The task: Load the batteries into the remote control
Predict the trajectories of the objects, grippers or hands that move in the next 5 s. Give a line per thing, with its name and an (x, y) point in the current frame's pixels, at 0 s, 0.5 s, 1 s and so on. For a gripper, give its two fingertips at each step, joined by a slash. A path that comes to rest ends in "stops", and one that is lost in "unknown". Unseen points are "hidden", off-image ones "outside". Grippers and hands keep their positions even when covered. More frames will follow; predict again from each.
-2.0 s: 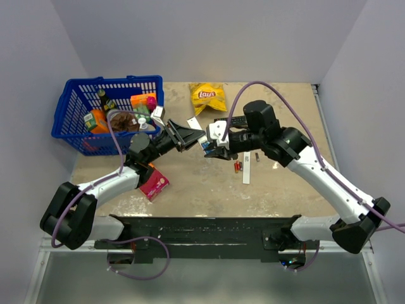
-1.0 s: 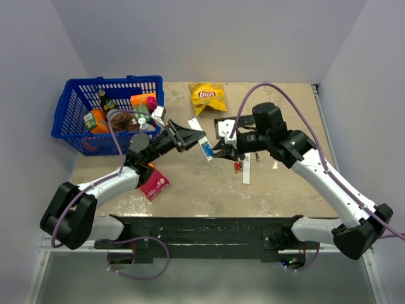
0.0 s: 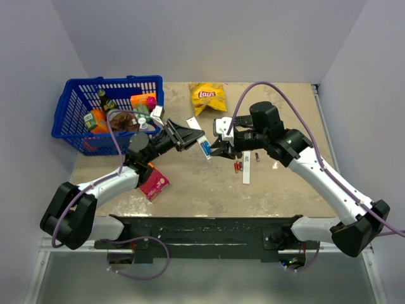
white remote control: (200, 138) (201, 138) (201, 138) (201, 139) (201, 139) (201, 138) (203, 137) (204, 135) (195, 133) (188, 134) (182, 137)
robot's left gripper: (204, 134)/(204, 132) (204, 134)/(204, 132) (205, 134)/(205, 132) (206, 135)/(206, 132) (206, 135)/(206, 133) (206, 134)/(206, 132) (207, 134)/(207, 132) (208, 134)/(208, 132) (198, 128)/(201, 127) (187, 128)/(191, 128) (179, 132)/(184, 132)
robot's right gripper: (211, 153)/(210, 148) (212, 156)/(212, 146) (211, 156)/(209, 147) (209, 157)/(207, 148) (208, 155)/(207, 148) (207, 153)/(206, 148) (205, 149)/(205, 144) (204, 148)/(204, 143) (215, 131)/(225, 114) (228, 151)/(244, 145) (240, 171)/(254, 171)

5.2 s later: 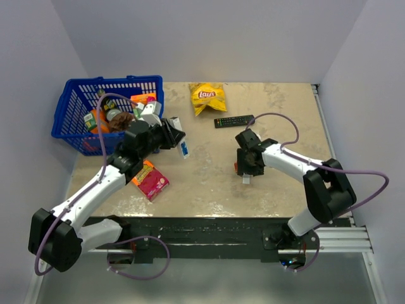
white remote control: (180, 137) (188, 140) (196, 134) (200, 132) (200, 133) (199, 132) (197, 131) (190, 128) (185, 124) (189, 116) (200, 111)
robot's left gripper: (179, 133)/(184, 133) (187, 136)/(192, 136) (199, 128)/(202, 129) (204, 127)/(206, 129) (204, 128)/(206, 130) (203, 127)/(205, 129) (202, 126)/(204, 128) (189, 120)/(193, 121) (186, 121)/(190, 121) (186, 116)/(190, 116) (172, 101)/(183, 108)
robot's right gripper: (241, 174)/(253, 174) (213, 153)/(223, 149) (200, 156)/(206, 148) (198, 150)/(201, 142) (197, 144)/(198, 141) (199, 153)/(199, 148) (200, 156)/(201, 148) (196, 145)/(207, 129) (187, 141)/(198, 129) (186, 134)/(191, 129) (205, 122)/(209, 118)

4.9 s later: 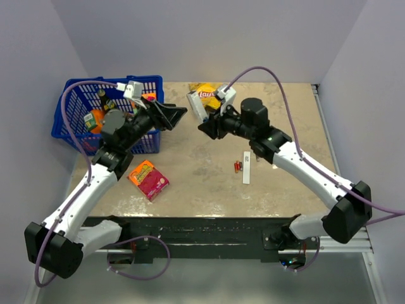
white remote control: (199, 110) (200, 117) (199, 119) (200, 117) (199, 117) (198, 119) (198, 121) (197, 123) (196, 125) (194, 129) (191, 137)
robot's left gripper: (175, 105)/(186, 108) (190, 111)/(191, 121) (198, 115)/(195, 122) (197, 116)/(194, 126) (201, 118)/(198, 129) (204, 121)/(201, 131) (203, 121)/(201, 127) (202, 123)/(201, 129) (201, 126)/(199, 132) (200, 126)/(198, 132) (192, 135)/(191, 141)
robot's right gripper: (199, 126)/(204, 122) (201, 134)/(203, 128) (201, 137)/(203, 130) (201, 134)/(203, 128) (201, 135)/(202, 128) (199, 137)/(201, 131) (200, 140)/(201, 133) (200, 141)/(201, 135) (200, 144)/(201, 137) (200, 147)/(202, 134) (215, 139)/(232, 127)

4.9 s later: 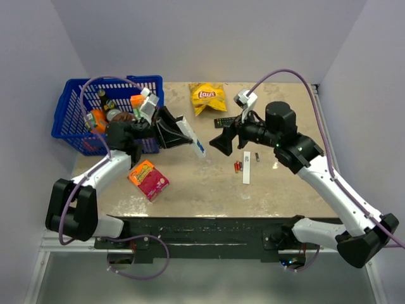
white remote control: (191, 136) (188, 143) (186, 150) (188, 152) (190, 154) (191, 153) (192, 151) (193, 151) (193, 152) (195, 153) (197, 152)
robot's left gripper: (194, 133)/(192, 139) (186, 134)/(187, 143) (188, 146)/(189, 155) (191, 150)/(192, 158) (192, 150)/(193, 158) (193, 149)/(194, 157) (194, 147)/(195, 155) (194, 148)/(195, 156) (195, 149)/(196, 157) (196, 149)/(197, 157) (200, 147)/(200, 154)
robot's right gripper: (211, 142)/(225, 126) (235, 154)/(252, 152) (246, 160)/(253, 160) (243, 162)/(250, 162) (244, 162)/(251, 162) (246, 161)/(250, 161) (248, 167)/(255, 167) (243, 177)/(254, 176) (244, 183)/(254, 182) (247, 182)/(251, 182) (249, 177)/(250, 177)

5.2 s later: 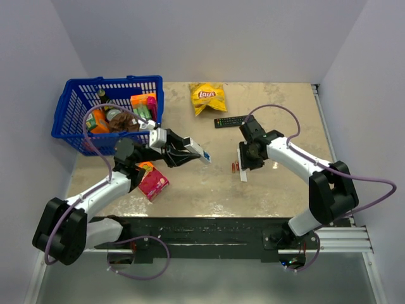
white remote control: (197, 151) (196, 152) (195, 153) (194, 153) (194, 153) (195, 148) (200, 135) (206, 127) (213, 125) hidden hidden
white battery cover: (242, 165) (242, 165) (242, 165) (243, 164) (244, 163) (249, 156) hidden hidden hidden hidden hidden
robot's left gripper: (199, 147)/(200, 154) (197, 148)/(198, 156) (196, 148)/(197, 157) (196, 149)/(197, 157) (196, 149)/(197, 157) (196, 143)/(198, 151) (200, 135)/(203, 140) (208, 116)/(209, 121) (215, 118)/(216, 124) (218, 120)/(219, 127) (217, 119)/(218, 126)
robot's right gripper: (243, 169)/(250, 169) (237, 158)/(245, 158) (237, 158)/(244, 158) (239, 156)/(244, 156) (243, 154)/(244, 154) (248, 145)/(249, 145) (233, 113)/(233, 113) (226, 98)/(226, 98) (218, 102)/(219, 101) (213, 107)/(213, 106) (212, 111)/(212, 111)

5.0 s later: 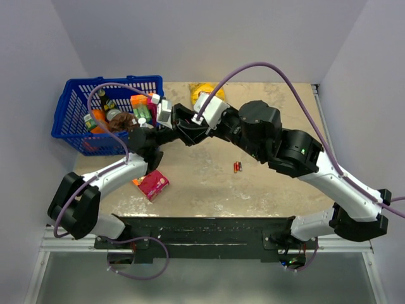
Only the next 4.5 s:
white remote control: hidden hidden hidden hidden (204, 118) (204, 120) (200, 129) (176, 139) (151, 139) (150, 139)
robot's left gripper: (217, 119)/(218, 126) (217, 117)/(218, 125) (216, 116)/(217, 123) (215, 114)/(216, 121) (211, 112)/(212, 120) (210, 115)/(212, 122) (207, 123)/(209, 131) (175, 135)/(180, 143) (149, 133)/(156, 139) (145, 133)/(153, 138)
robot's right gripper: (212, 111)/(212, 111) (211, 112)/(211, 112) (212, 112)/(212, 112) (212, 113)/(212, 113) (210, 113)/(210, 113) (206, 114)/(206, 114) (209, 118)/(209, 118) (215, 152)/(215, 152) (217, 173)/(217, 173) (212, 184)/(217, 176)

